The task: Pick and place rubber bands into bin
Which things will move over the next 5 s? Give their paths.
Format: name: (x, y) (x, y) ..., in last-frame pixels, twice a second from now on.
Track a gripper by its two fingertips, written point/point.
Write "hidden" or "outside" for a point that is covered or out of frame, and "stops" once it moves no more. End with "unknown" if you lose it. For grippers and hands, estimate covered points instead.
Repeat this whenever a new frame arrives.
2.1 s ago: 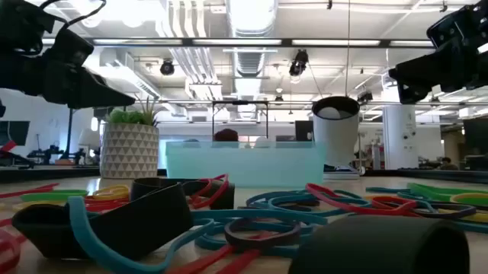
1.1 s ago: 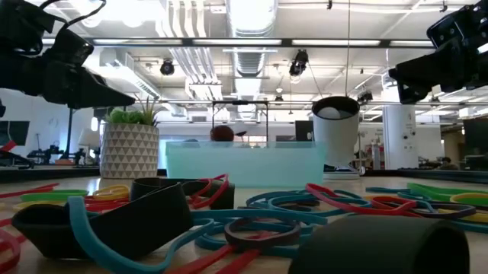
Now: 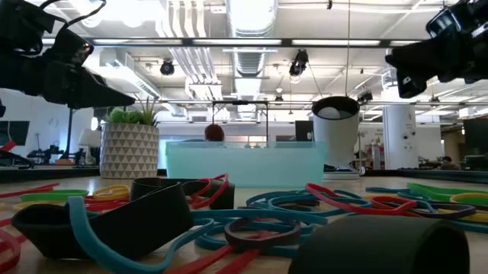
robot's left gripper: (133, 112)/(130, 113) (135, 108)/(131, 108) (141, 62)/(139, 58) (139, 42)/(130, 31) (138, 42)/(127, 31) (150, 85)/(140, 77) (157, 91)/(146, 81) (139, 38)/(119, 23) (128, 22)/(105, 7) stops
robot's right gripper: (390, 53)/(385, 58) (393, 25)/(388, 31) outside outside (335, 35)/(329, 39) (332, 61)/(323, 68) (293, 68)/(278, 76) (273, 160)/(260, 156) (249, 163)/(241, 157) (236, 172)/(229, 164) (230, 176)/(223, 169)

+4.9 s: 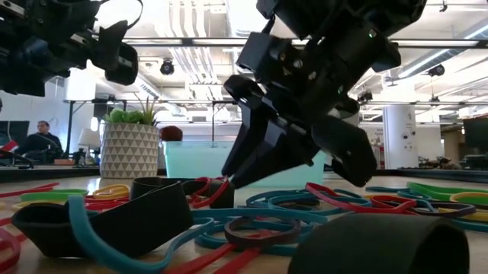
red rubber band: (205, 192) (205, 191) (206, 192) (206, 192) (209, 171) hidden hidden hidden hidden hidden hidden
large dark rubber band: (176, 189) (176, 189) (176, 189) (176, 189) (181, 188) (185, 187) stops
robot's left gripper: (128, 24)/(105, 9) (129, 24)/(105, 9) (129, 24)/(105, 9) (129, 25)/(106, 9) (129, 25)/(106, 10) (130, 26)/(108, 11) (132, 28)/(110, 13) (132, 28)/(110, 13) (140, 62)/(120, 47) (166, 139)/(151, 126) (185, 169)/(180, 164)
robot's right gripper: (233, 179)/(227, 172) (230, 176)/(224, 169) (224, 179)/(218, 171) (218, 189)/(215, 185) (218, 160)/(218, 160) (234, 70)/(234, 69) (246, 92)/(246, 92) (258, 116)/(258, 115) (258, 118)/(258, 117) (279, 69)/(278, 68) (333, 23)/(330, 25)

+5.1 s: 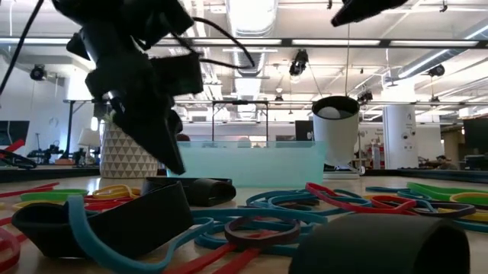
large dark rubber band: (188, 187) (188, 187) (185, 188) (186, 188) (187, 180) (202, 134) (223, 78) (230, 102) (237, 125) (243, 131) (238, 137)
robot's left gripper: (179, 178)/(175, 176) (177, 186)/(174, 186) (176, 192)/(174, 193) (180, 184)/(180, 184) (175, 178)/(175, 178) (209, 82)/(209, 82) (224, 49)/(224, 49) (232, 109)/(232, 109) (238, 105)/(238, 105) (239, 105)/(239, 105) (236, 112)/(236, 112)
robot's right gripper: (340, 25)/(336, 27) (349, 44)/(346, 45) (347, 45)/(344, 46) (347, 45)/(344, 46) (346, 44)/(343, 45) (346, 43)/(342, 44) (345, 43)/(342, 44) (345, 43)/(342, 44) (350, 70)/(347, 71) (349, 69)/(346, 70) (353, 87)/(350, 87)

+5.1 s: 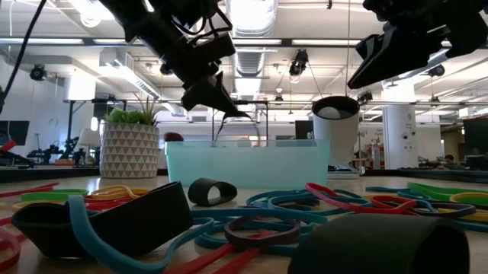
large dark rubber band: (237, 139) (236, 139) (237, 138) (243, 131) (246, 130) (247, 129) (248, 127) (249, 126) hidden hidden hidden
robot's left gripper: (235, 113)/(235, 113) (235, 114)/(235, 114) (234, 113)/(234, 113) (244, 104)/(244, 104) (244, 104)/(244, 104) (247, 99)/(247, 99) (250, 98)/(250, 98) (249, 100)/(249, 100) (245, 103)/(246, 106) (245, 103)/(247, 105) (218, 128)/(217, 131)
robot's right gripper: (353, 87)/(350, 87) (353, 87)/(350, 87) (353, 86)/(350, 87) (352, 86)/(350, 87) (352, 85)/(349, 86) (351, 84)/(348, 85) (350, 84)/(348, 84) (350, 84)/(347, 85) (350, 84)/(347, 85) (367, 92)/(363, 93) (414, 140)/(408, 141)

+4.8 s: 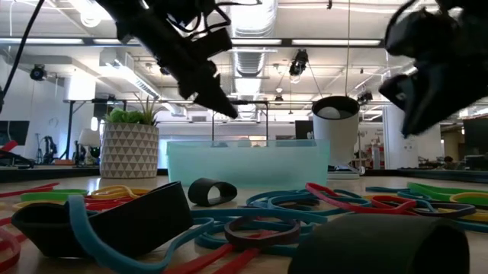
green rubber band: (450, 193) (450, 193) (450, 193) (450, 193) (449, 194) (429, 178) (384, 138) (325, 107) (291, 122) (285, 137) (285, 139)
robot's left gripper: (233, 116)/(234, 118) (210, 105)/(207, 106) (168, 52)/(158, 46) (163, 54)/(152, 48) (164, 52)/(153, 46) (164, 52)/(153, 46) (162, 61)/(152, 57) (164, 73)/(156, 71) (170, 110)/(164, 113) (178, 117)/(173, 120) (169, 126)/(164, 127)
robot's right gripper: (414, 136)/(408, 136) (413, 152)/(406, 152) (418, 187)/(410, 186) (412, 182)/(405, 180) (412, 186)/(405, 184) (406, 188)/(402, 187) (374, 142)/(374, 142) (303, 77)/(303, 77) (289, 109)/(289, 109) (288, 120)/(287, 119) (288, 121)/(287, 120)

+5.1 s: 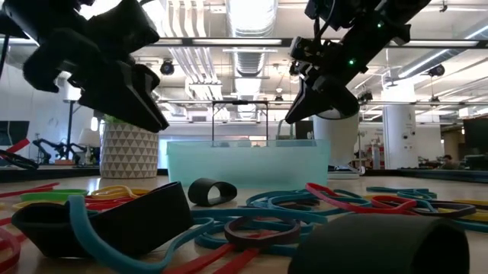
robot's left gripper: (165, 129)/(158, 129) (129, 133)/(120, 130) (93, 157)/(83, 153) (78, 183)/(67, 184) (76, 187)/(68, 188) (71, 190)/(68, 190) (70, 191)/(68, 191) (69, 189)/(69, 189) (113, 137)/(113, 137) (77, 163)/(77, 163) (45, 175)/(45, 175)
robot's right gripper: (288, 121)/(287, 120) (288, 124)/(287, 121) (289, 119)/(287, 117) (294, 96)/(291, 94) (294, 85)/(292, 84) (295, 85)/(292, 84) (295, 85)/(292, 84) (295, 86)/(293, 85) stops

